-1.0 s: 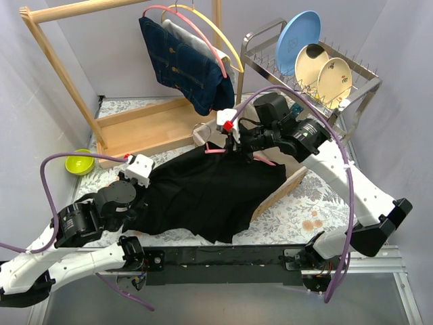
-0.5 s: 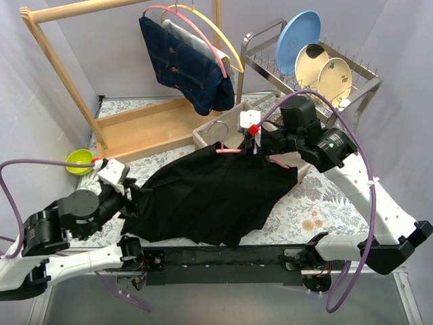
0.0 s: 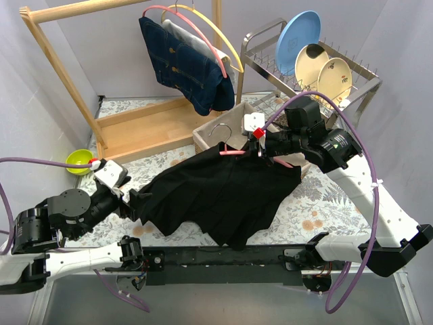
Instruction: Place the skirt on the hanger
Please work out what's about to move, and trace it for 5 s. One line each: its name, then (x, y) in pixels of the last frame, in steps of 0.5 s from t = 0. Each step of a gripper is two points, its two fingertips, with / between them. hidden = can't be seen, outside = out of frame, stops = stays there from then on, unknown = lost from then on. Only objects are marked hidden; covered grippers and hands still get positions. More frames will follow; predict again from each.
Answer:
black pleated skirt: (220, 194) (220, 195) (223, 192) (228, 188) (235, 191) (223, 208) (216, 217) (211, 223) (193, 224) (182, 216) (180, 216)
pink hanger: (252, 152) (253, 154) (258, 153) (266, 150) (267, 149) (248, 164) (238, 173) (233, 177) (210, 177) (199, 171) (197, 171)
robot's left gripper: (133, 179)/(152, 193) (153, 194)/(153, 194) (141, 185)/(141, 185) (142, 185)/(142, 185) (128, 172)/(152, 188) (164, 165)/(186, 190) (192, 187)/(205, 210) (202, 200)/(203, 202) (175, 197)/(176, 199) (161, 191)/(163, 194) (159, 189)/(161, 191)
robot's right gripper: (235, 159)/(235, 156) (235, 162)/(235, 159) (247, 159)/(247, 156) (258, 156)/(258, 153) (259, 151)/(260, 148) (239, 168)/(238, 165) (232, 178)/(231, 175) (233, 184)/(232, 180) (236, 193)/(228, 174) (248, 189)/(240, 168) (236, 186)/(235, 184)

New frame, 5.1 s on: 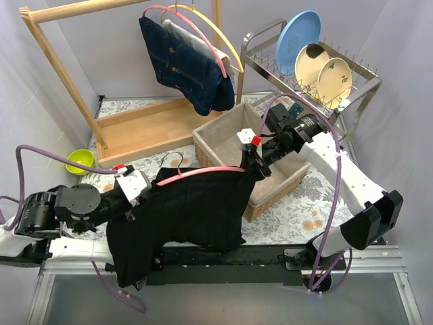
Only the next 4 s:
black pleated skirt: (179, 216) (175, 163) (170, 111) (166, 67) (162, 63) stops
pink hanger: (197, 171) (187, 122) (176, 72) (167, 31) (165, 31) (166, 34) stops
robot's left gripper: (158, 187)/(160, 190) (117, 150)/(141, 168) (123, 162)/(147, 178) (129, 171)/(152, 186) (134, 173)/(157, 188) (140, 175)/(162, 190) (144, 173)/(168, 190) (137, 165)/(163, 179) (141, 156)/(169, 168)
robot's right gripper: (236, 185)/(235, 182) (229, 147)/(229, 144) (203, 87)/(205, 84) (187, 66)/(190, 64) (182, 66)/(185, 64) (179, 73)/(184, 69) (188, 73)/(204, 51) (255, 108)/(281, 84) (306, 118)/(341, 107)

